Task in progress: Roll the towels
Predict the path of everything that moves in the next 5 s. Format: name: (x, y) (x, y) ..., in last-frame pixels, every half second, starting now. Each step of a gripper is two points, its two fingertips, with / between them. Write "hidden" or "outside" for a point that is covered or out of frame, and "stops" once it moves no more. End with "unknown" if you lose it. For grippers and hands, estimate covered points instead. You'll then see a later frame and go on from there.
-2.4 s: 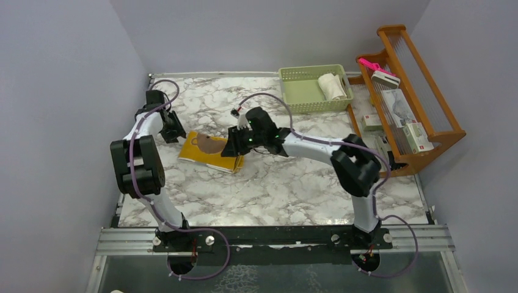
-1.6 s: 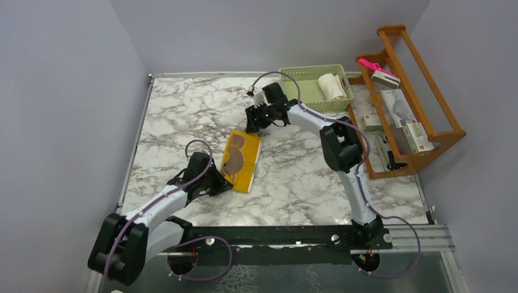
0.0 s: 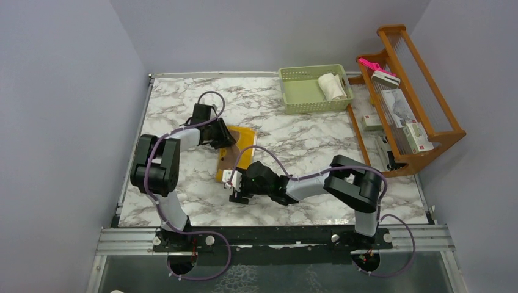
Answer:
robot's left gripper: (229, 144)/(234, 141) (209, 135)/(215, 130) (203, 144)/(211, 139) (204, 153)/(212, 149) (219, 166)/(222, 164) (234, 171)/(235, 170) (231, 171)/(231, 171) (232, 167)/(232, 167) stops
robot's right gripper: (229, 197)/(231, 179) (226, 187)/(227, 176) (228, 179)/(228, 178) (232, 185)/(233, 184) (233, 177)/(234, 177) (234, 177)/(234, 177) (234, 175)/(236, 175) (250, 164)/(254, 156) (247, 185)/(245, 172) (243, 185)/(240, 173) (239, 189)/(236, 176)

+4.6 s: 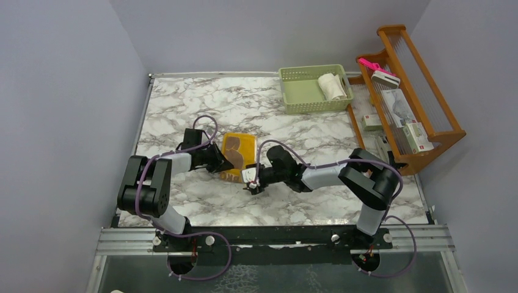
robot's left gripper: (233, 166)/(233, 166) (233, 166)/(233, 166) (233, 166)/(233, 166) (216, 144)/(218, 142) (218, 144)/(221, 143) (231, 162)/(235, 160) (233, 163)/(236, 161) (235, 161)/(237, 159) stops
robot's right gripper: (242, 188)/(240, 175) (238, 188)/(236, 175) (237, 179)/(236, 174) (237, 179)/(237, 177) (236, 170)/(236, 169) (237, 169)/(237, 169) (238, 165)/(239, 166) (239, 154)/(241, 153) (247, 176)/(249, 155) (243, 169)/(242, 152) (243, 172)/(243, 163)

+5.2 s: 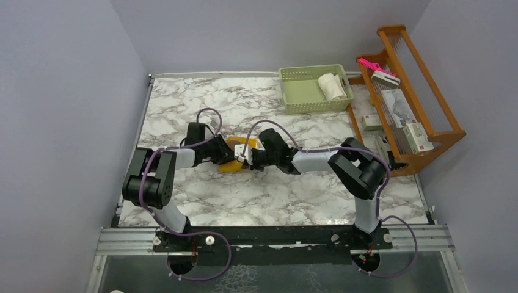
yellow towel with brown print: (238, 154) (237, 156) (241, 159) (245, 152) (245, 151) (245, 151) (246, 152) (248, 152) (251, 152) (254, 151) (256, 147)
robot's left gripper: (235, 157)/(238, 156) (218, 132)/(223, 130) (237, 164)/(241, 161) (243, 155)/(245, 153) (243, 153)/(246, 151) (243, 152)/(246, 150) (237, 149)/(240, 146) (220, 136)/(224, 133) (241, 153)/(245, 151) (239, 151)/(243, 149) (239, 148)/(243, 146)
robot's right gripper: (241, 167)/(241, 165) (242, 166)/(242, 165) (245, 167)/(246, 167) (250, 163)/(255, 156) (253, 165)/(261, 142) (246, 172)/(248, 148) (246, 163)/(248, 153) (244, 165)/(245, 160) (251, 159)/(253, 160) (254, 163)/(265, 149) (244, 147)/(258, 131)

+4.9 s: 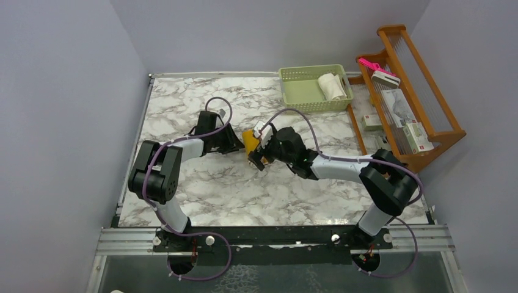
yellow towel with brown print: (256, 146) (258, 147) (259, 149) (260, 151) (261, 157) (261, 164) (258, 165) (252, 164) (245, 163) (242, 166) (242, 171)
robot's left gripper: (239, 148)/(243, 146) (238, 150)/(242, 148) (236, 154)/(241, 151) (236, 154)/(241, 152) (245, 149)/(251, 144) (260, 156)/(263, 153) (246, 150)/(249, 149) (237, 153)/(240, 151) (236, 154)/(239, 152) (222, 163)/(236, 153) (238, 160)/(246, 150)
robot's right gripper: (248, 158)/(261, 139) (243, 138)/(255, 133) (251, 154)/(259, 152) (259, 154)/(263, 154) (262, 162)/(263, 163) (263, 165)/(263, 166) (263, 142)/(273, 139) (245, 164)/(257, 154) (244, 168)/(250, 165) (244, 171)/(245, 170) (243, 175)/(244, 174)

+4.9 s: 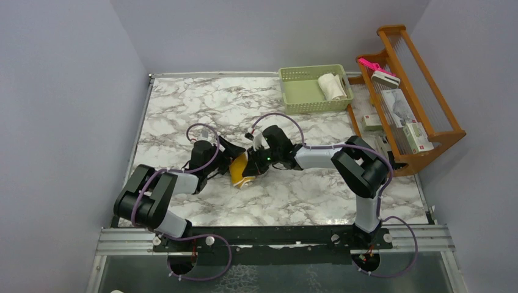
yellow towel with brown print: (242, 170) (244, 172) (248, 159) (253, 147) (257, 134) (257, 132) (257, 131) (253, 131) (258, 123) (300, 72) (320, 79)
robot's left gripper: (236, 161)/(245, 149) (242, 159)/(243, 158) (248, 136)/(249, 135) (258, 126)/(258, 125) (261, 118)/(261, 117) (262, 117)/(262, 117) (258, 114)/(259, 113) (252, 115)/(253, 115) (234, 110)/(245, 104) (217, 107)/(229, 100) (219, 116)/(231, 110)
robot's right gripper: (243, 175)/(244, 174) (244, 179)/(249, 173) (268, 155)/(274, 147) (267, 153)/(266, 149) (267, 146)/(263, 140) (265, 136)/(259, 132) (255, 146)/(249, 138) (245, 141)/(245, 140) (251, 139)/(252, 138) (293, 80)/(295, 79) (316, 85)/(319, 84)

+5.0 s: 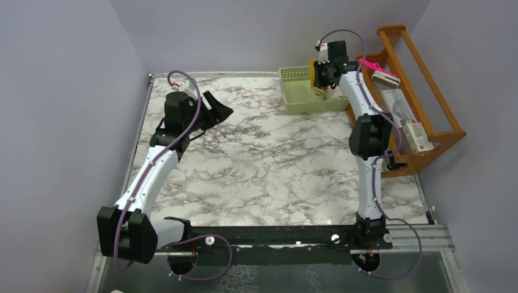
yellow towel with brown print: (321, 79) (325, 85) (320, 87) (315, 89) stops
robot's left gripper: (219, 116)/(231, 110) (221, 125)/(233, 119) (223, 128)/(235, 122) (221, 124)/(235, 119) (213, 112)/(234, 110) (203, 118)/(225, 119) (199, 119)/(222, 120) (195, 119)/(219, 120) (188, 117)/(213, 118) (188, 117)/(213, 117) (192, 120)/(216, 120)
robot's right gripper: (316, 85)/(319, 84) (322, 94)/(325, 93) (312, 99)/(327, 94) (314, 85)/(333, 79) (318, 82)/(340, 78) (316, 122)/(332, 119) (316, 123)/(332, 120) (315, 121)/(331, 119) (318, 115)/(335, 117) (319, 111)/(337, 111) (307, 79)/(323, 78)

